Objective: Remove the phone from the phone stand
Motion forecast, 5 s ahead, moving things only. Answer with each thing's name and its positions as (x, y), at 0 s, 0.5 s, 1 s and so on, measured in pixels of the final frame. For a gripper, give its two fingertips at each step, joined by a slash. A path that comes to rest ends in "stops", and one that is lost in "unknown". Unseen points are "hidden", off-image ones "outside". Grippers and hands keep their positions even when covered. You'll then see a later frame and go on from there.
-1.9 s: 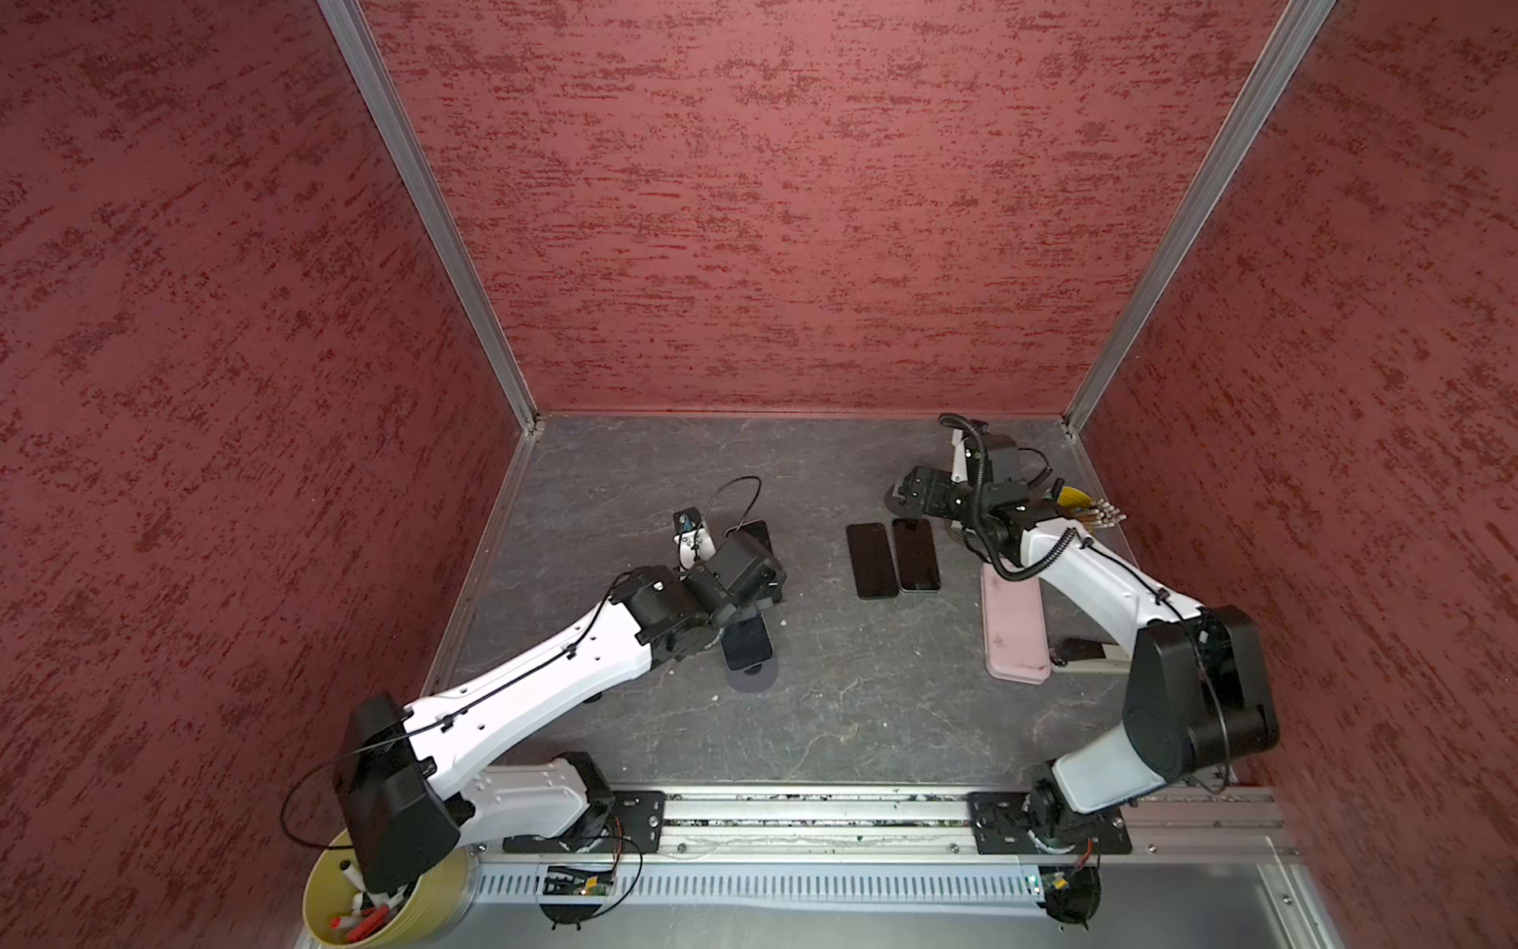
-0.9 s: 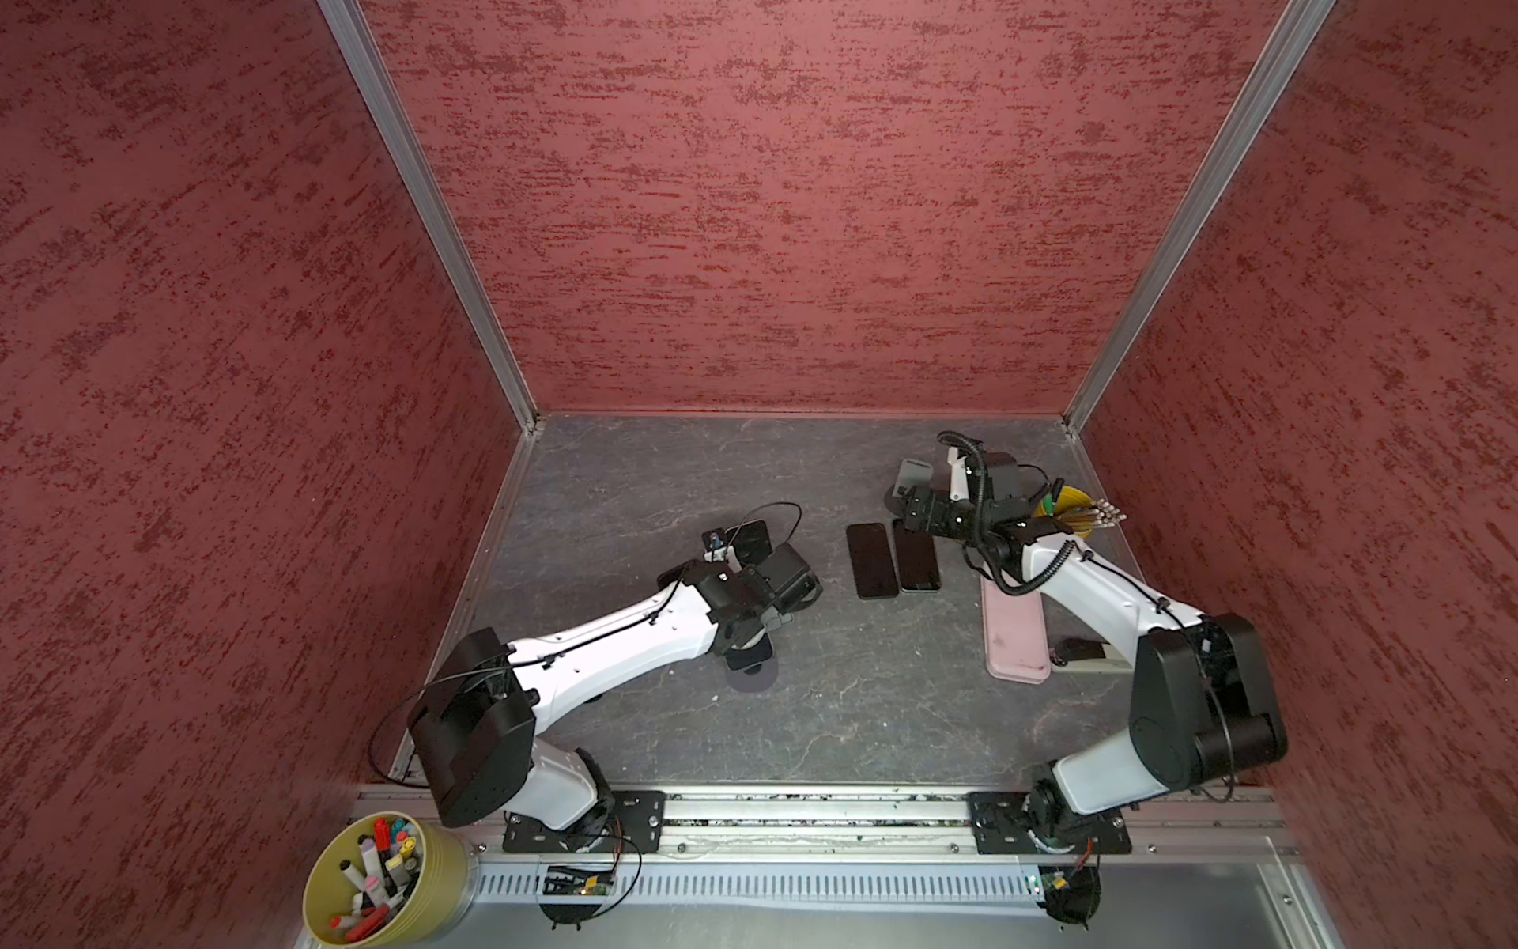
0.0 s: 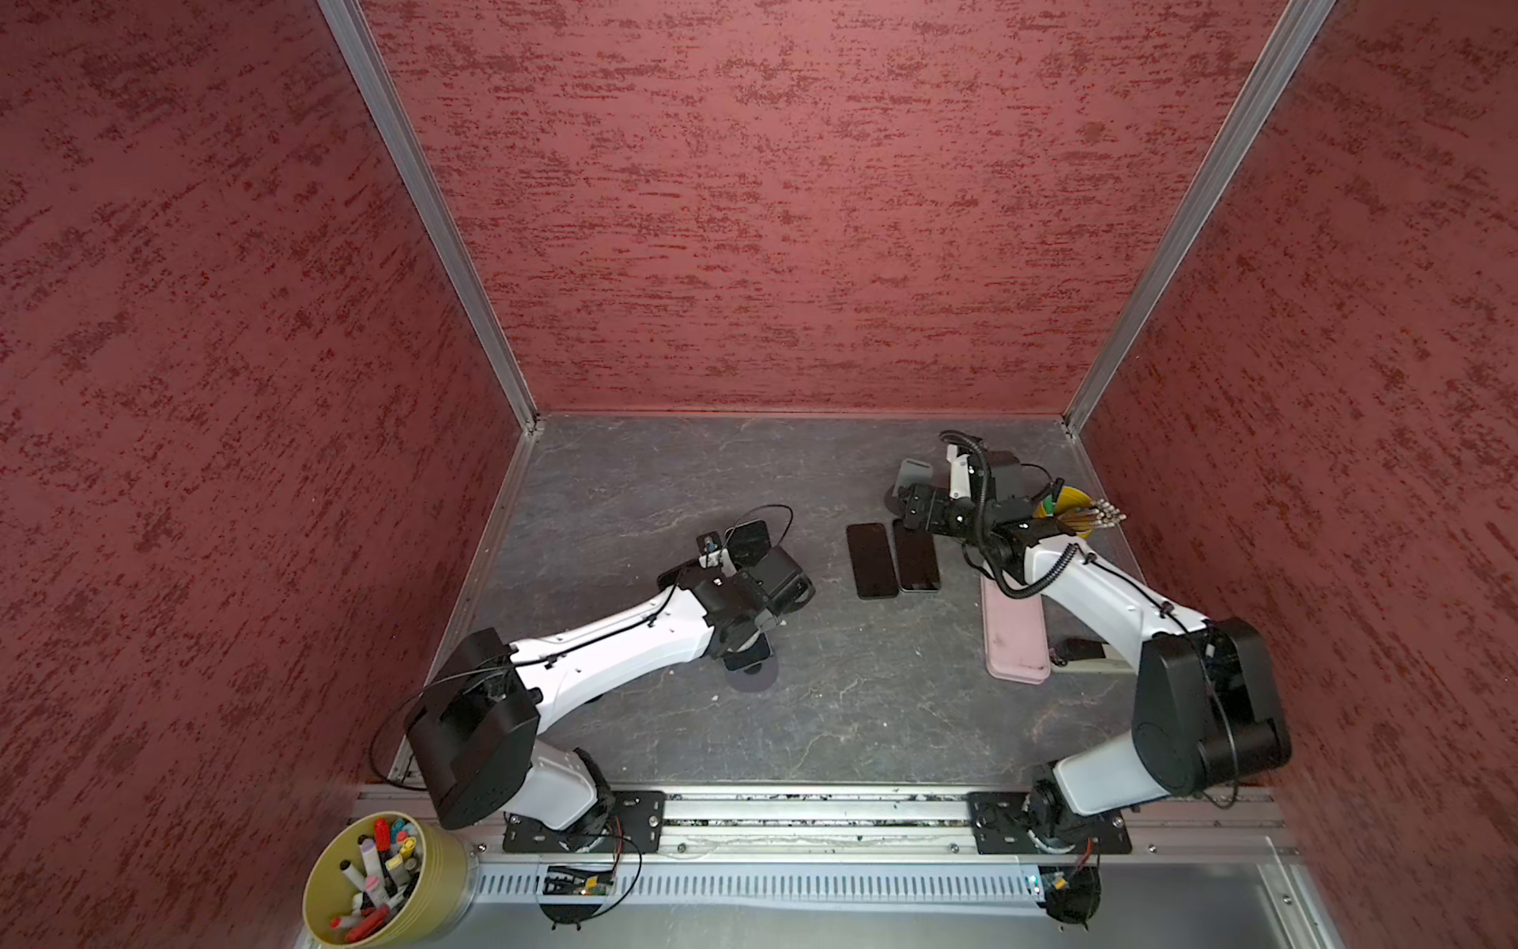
black phone: (745, 633) (747, 632) (765, 620) (813, 589) (833, 577) (827, 579) stops
robot's left gripper: (710, 619)/(754, 603) (706, 615)/(751, 602) (741, 576)/(791, 572) (789, 559)/(836, 564) (816, 562)/(861, 567) (809, 568)/(851, 571) (799, 583)/(840, 583) stops
robot's right gripper: (898, 499)/(946, 505) (896, 499)/(944, 505) (896, 499)/(944, 505) (917, 487)/(969, 494) (953, 483)/(1011, 493) (945, 494)/(1003, 503) (945, 499)/(1003, 507) stops

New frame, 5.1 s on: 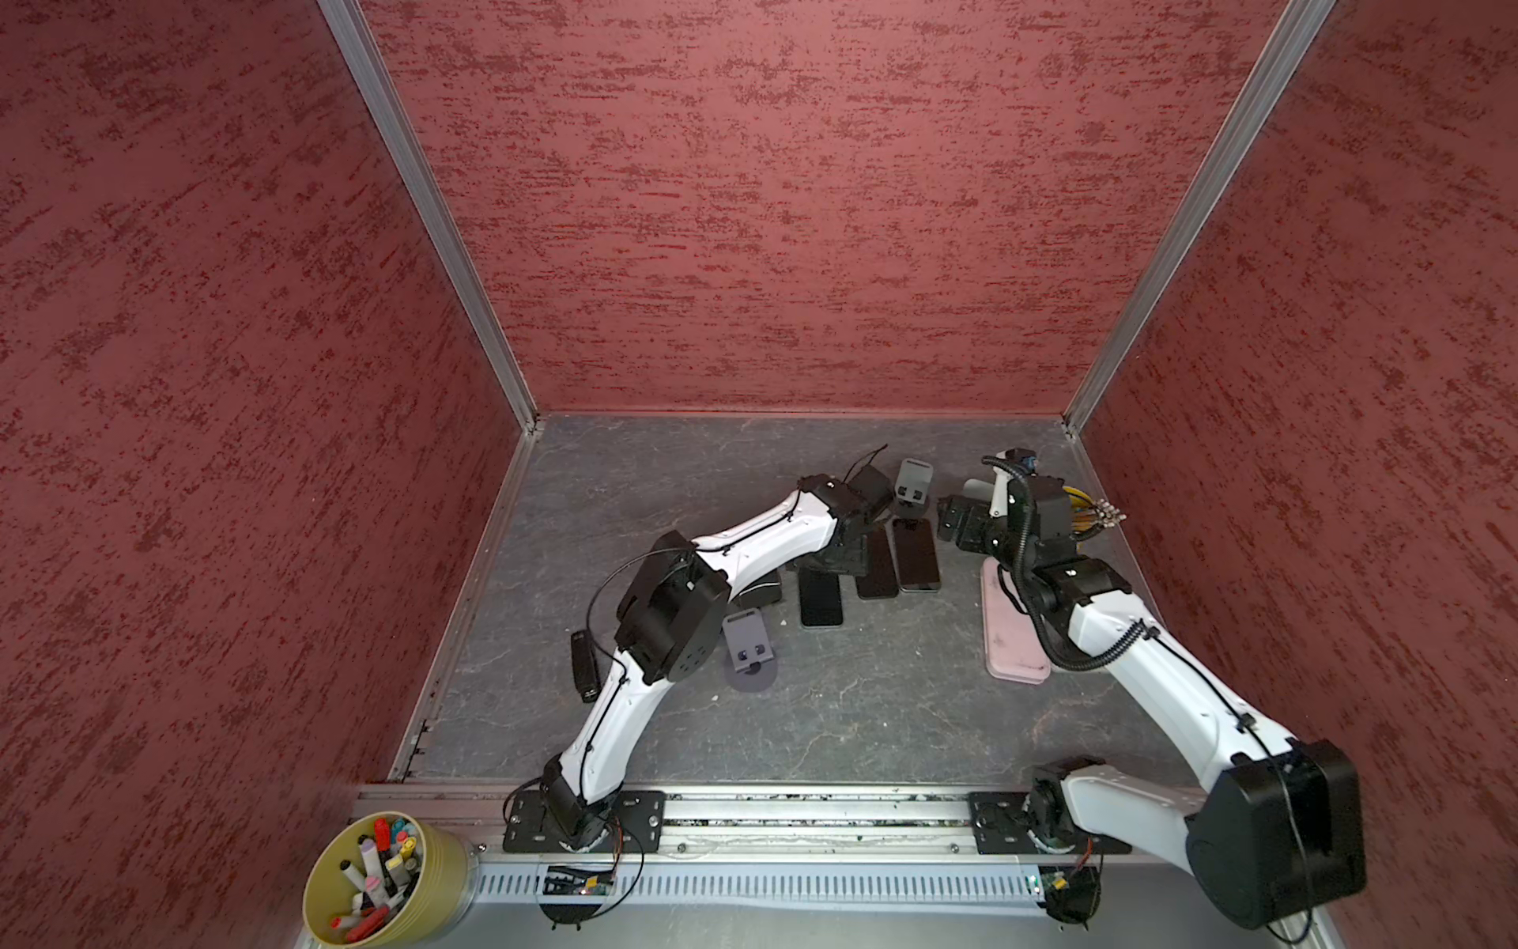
grey phone stand with round base: (750, 650) (750, 650) (750, 650) (750, 650) (750, 650) (750, 650) (750, 650) (750, 650) (759, 655) (773, 657) (809, 624)
robot's left gripper: (801, 561)/(847, 565) (809, 511)/(866, 520) (728, 502)/(794, 505) (655, 531)/(726, 524) (616, 550)/(687, 540) (596, 558)/(667, 546) (593, 563)/(664, 551) (591, 564)/(663, 552) (595, 564)/(666, 552) (603, 562)/(674, 551) (613, 560)/(683, 550)
robot's right gripper: (937, 503)/(993, 511) (935, 506)/(990, 515) (885, 526)/(939, 528) (805, 561)/(857, 549) (747, 592)/(798, 570) (715, 625)/(767, 598) (719, 638)/(767, 615) (727, 640)/(759, 625) (726, 635)/(760, 620) (752, 644)/(785, 630) (787, 619)/(821, 610)

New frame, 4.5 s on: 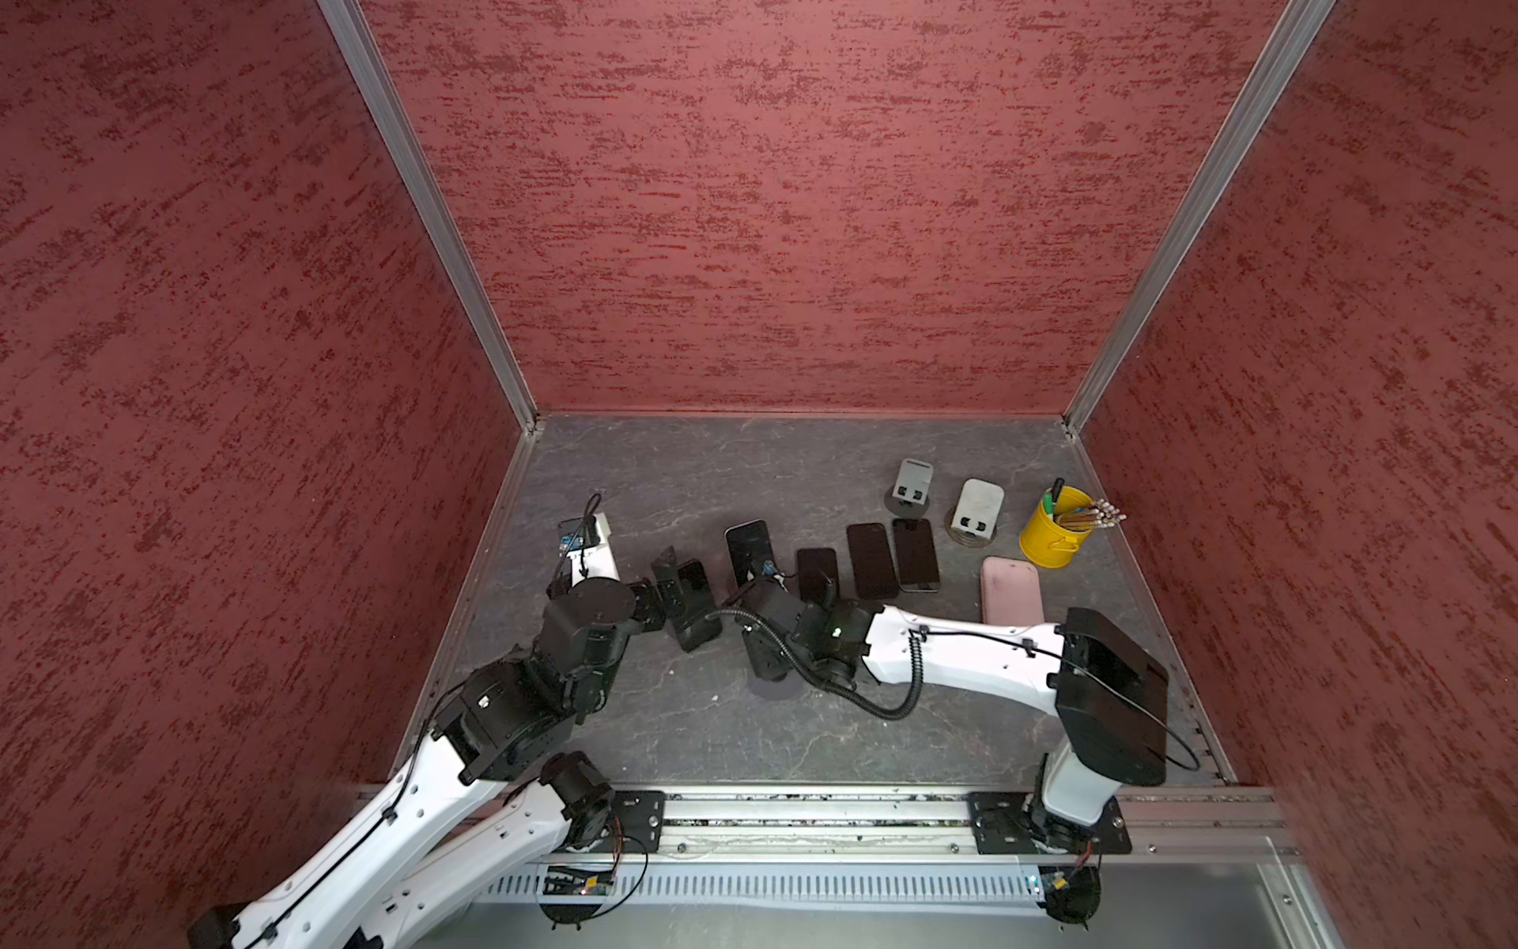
grey phone stand with round base: (771, 660) (806, 626) (842, 593) (835, 522) (837, 489) (849, 486) stops
robot's left gripper: (603, 562)/(674, 552) (611, 560)/(681, 550) (631, 560)/(699, 553) (655, 558)/(722, 555) (675, 554)/(739, 555) (679, 549)/(742, 549) (681, 547)/(744, 547) (686, 547)/(749, 547) (686, 547)/(748, 545) (692, 553)/(756, 552) (708, 556)/(772, 552)
robot's right gripper: (750, 644)/(782, 629) (784, 622)/(818, 612) (827, 575)/(861, 571) (819, 499)/(852, 497) (818, 471)/(849, 469) (836, 469)/(865, 469) (835, 471)/(866, 470) (829, 468)/(870, 467) (832, 459)/(881, 458) (847, 468)/(897, 469) (866, 484)/(919, 486)

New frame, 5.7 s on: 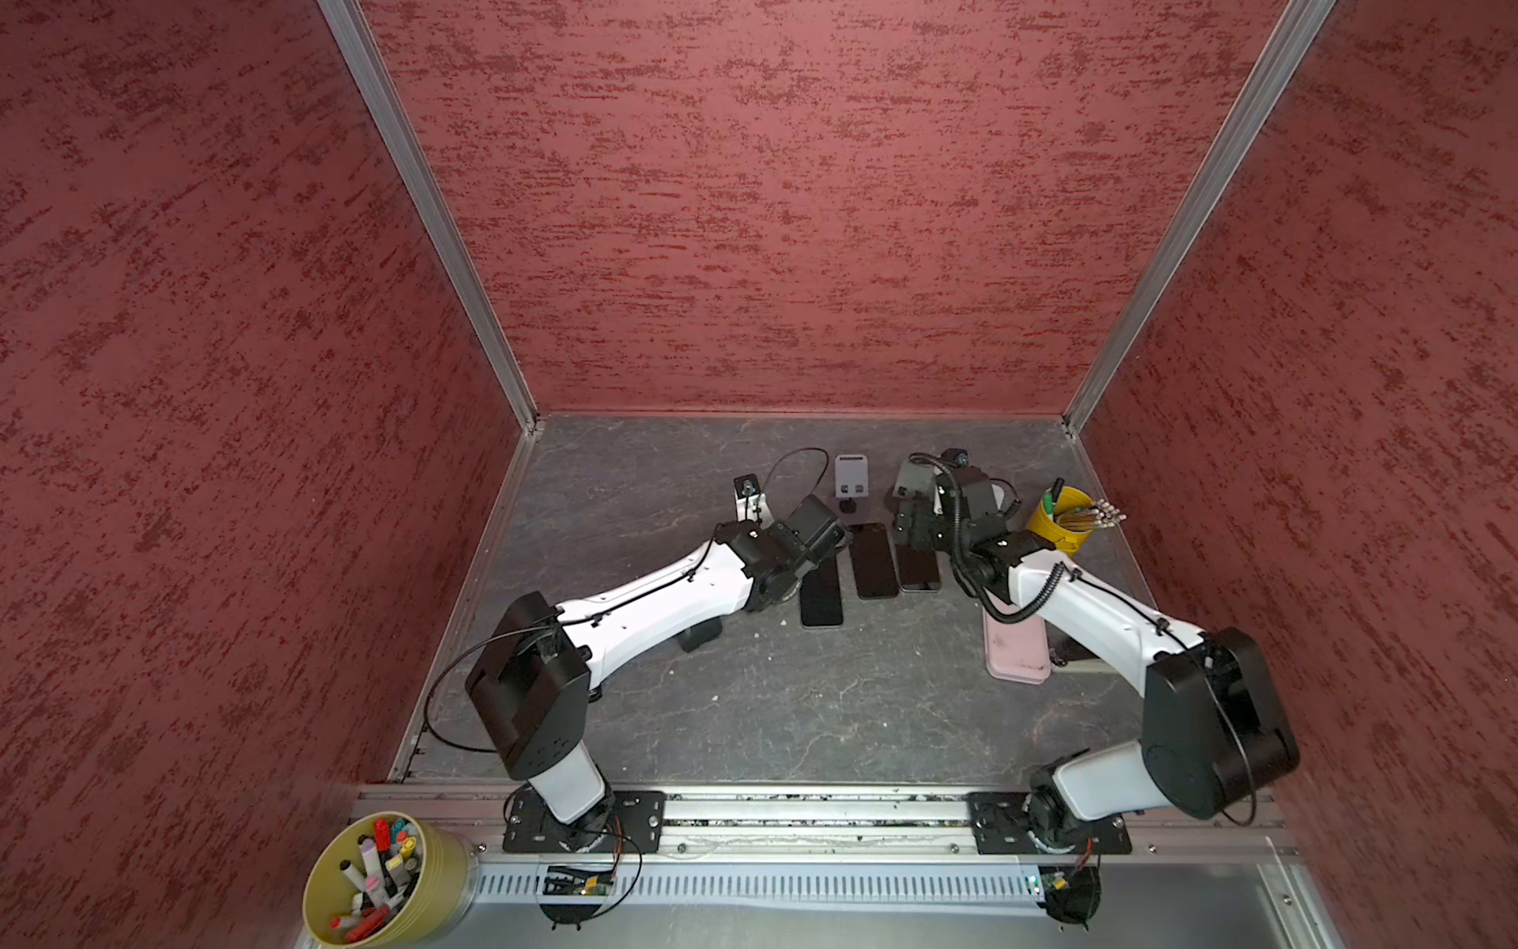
black phone: hidden (752, 560) (752, 560) (752, 560) (752, 560) (758, 563) (777, 571) (807, 590) (830, 642) (828, 679) (823, 696)
robot's left gripper: (728, 555)/(787, 540) (722, 558)/(779, 541) (724, 557)/(779, 540) (729, 558)/(778, 546) (731, 560)/(772, 550) (733, 559)/(774, 552) (746, 548)/(790, 545) (791, 566)/(837, 569) (815, 616)/(860, 622) (810, 661)/(855, 667) (804, 683)/(849, 691)
robot's right gripper: (897, 511)/(952, 514) (908, 519)/(963, 523) (907, 520)/(962, 524) (905, 523)/(959, 526) (904, 523)/(957, 526) (902, 523)/(956, 527) (901, 523)/(954, 528) (904, 521)/(957, 528) (914, 522)/(969, 532) (921, 530)/(976, 541) (921, 532)/(976, 544)

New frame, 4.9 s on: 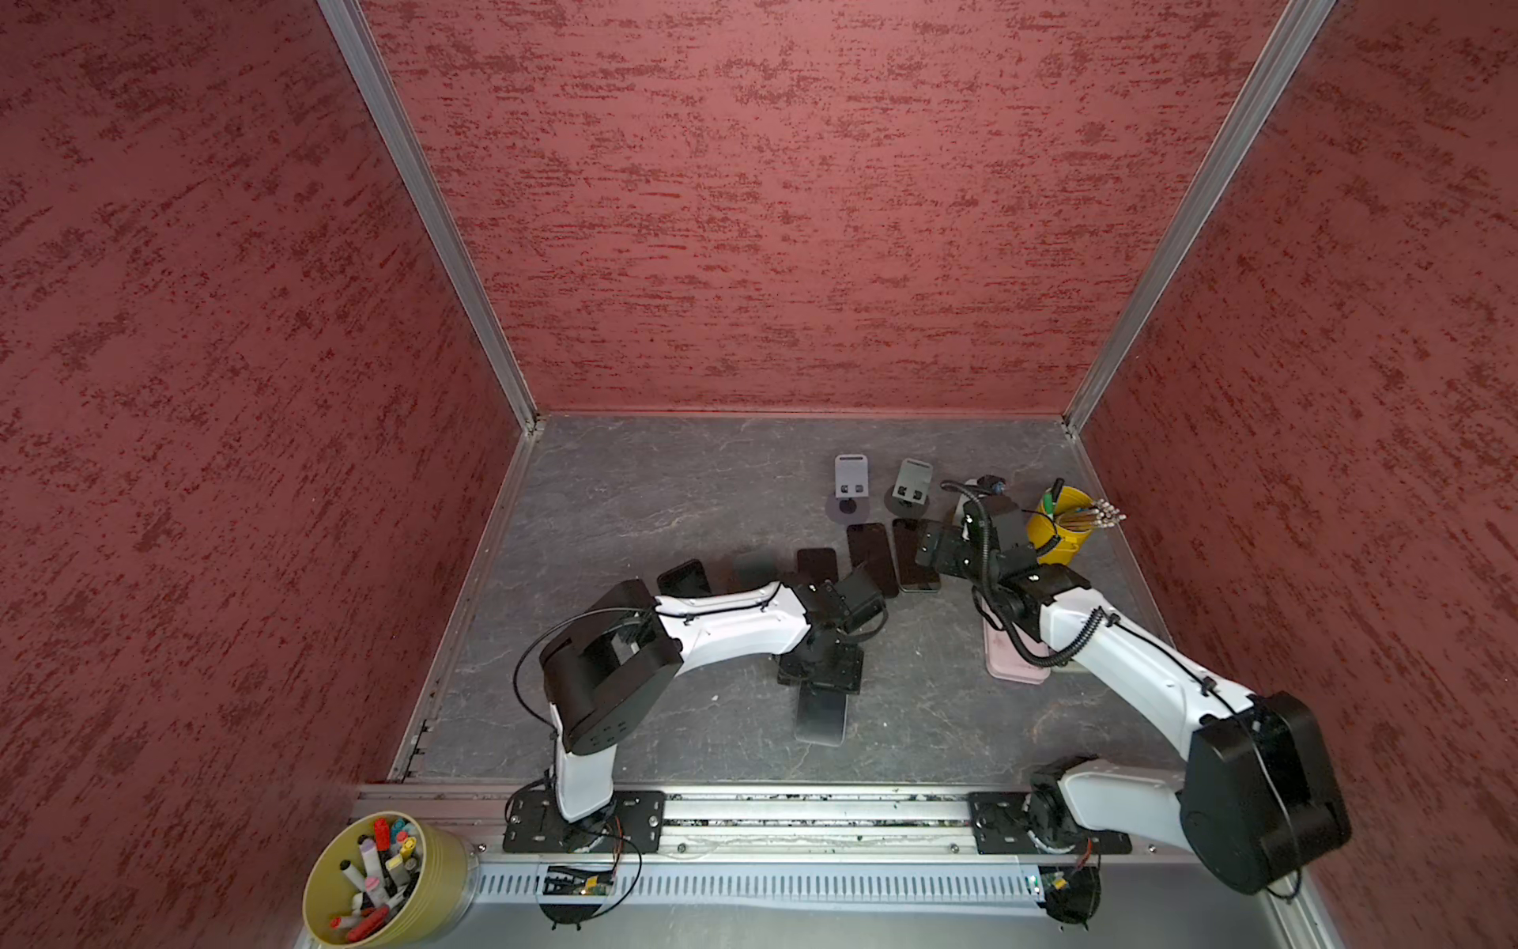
robot's left gripper: (806, 681)/(850, 688) (806, 685)/(850, 695) (809, 684)/(852, 702) (810, 684)/(852, 705) (810, 684)/(852, 708) (813, 680)/(856, 705) (814, 657)/(859, 682) (779, 630)/(829, 650) (724, 614)/(779, 620) (667, 607)/(725, 600) (606, 599)/(667, 578)
robot's right gripper: (921, 533)/(976, 544) (920, 533)/(975, 544) (919, 534)/(974, 545) (918, 537)/(973, 547) (918, 537)/(973, 547) (920, 535)/(975, 546) (920, 536)/(975, 546) (913, 530)/(967, 542) (883, 518)/(935, 527) (813, 531)/(865, 528) (748, 563)/(798, 545)

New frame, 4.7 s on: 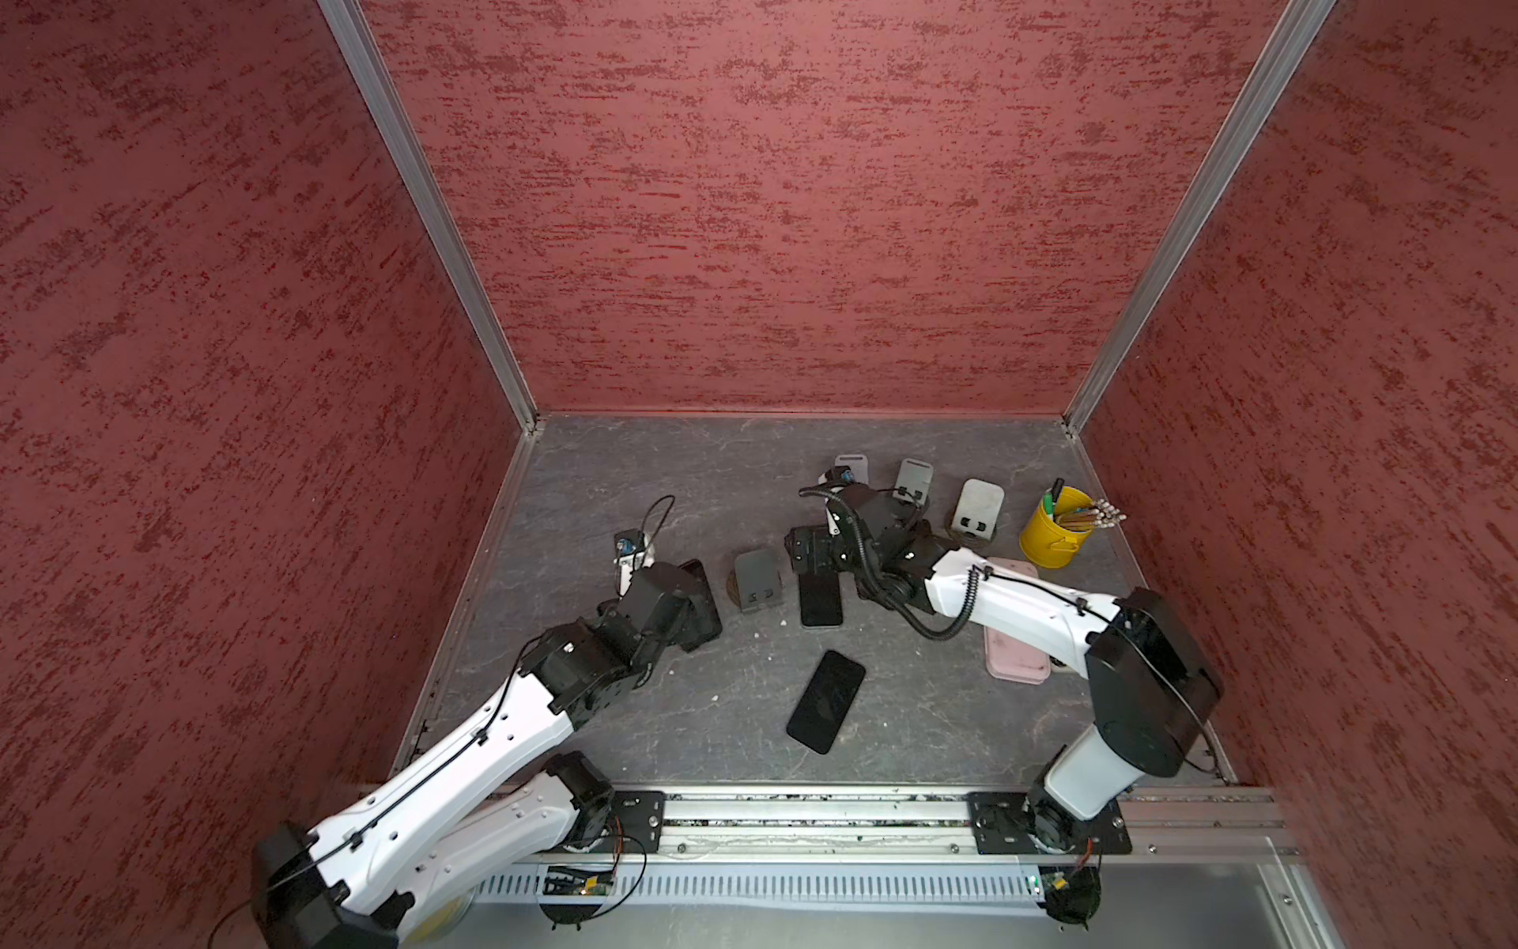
black phone: (690, 603) (690, 603) (690, 603) (690, 603) (690, 603) (690, 603) (690, 603) (693, 598) (709, 597) (750, 601) (814, 611)
robot's left gripper: (641, 603)/(700, 589) (594, 601)/(655, 576) (581, 601)/(636, 568) (581, 605)/(635, 572) (580, 608)/(634, 574) (581, 609)/(634, 576) (581, 609)/(634, 576) (582, 609)/(635, 576) (589, 606)/(641, 574) (628, 598)/(685, 579) (679, 586)/(737, 580)
robot's right gripper: (785, 542)/(837, 534) (718, 575)/(767, 550) (673, 604)/(720, 569) (665, 615)/(712, 582) (664, 605)/(712, 577) (670, 603)/(706, 583) (669, 603)/(705, 582) (670, 604)/(705, 580) (679, 594)/(716, 571) (720, 602)/(758, 583) (787, 592)/(828, 584)

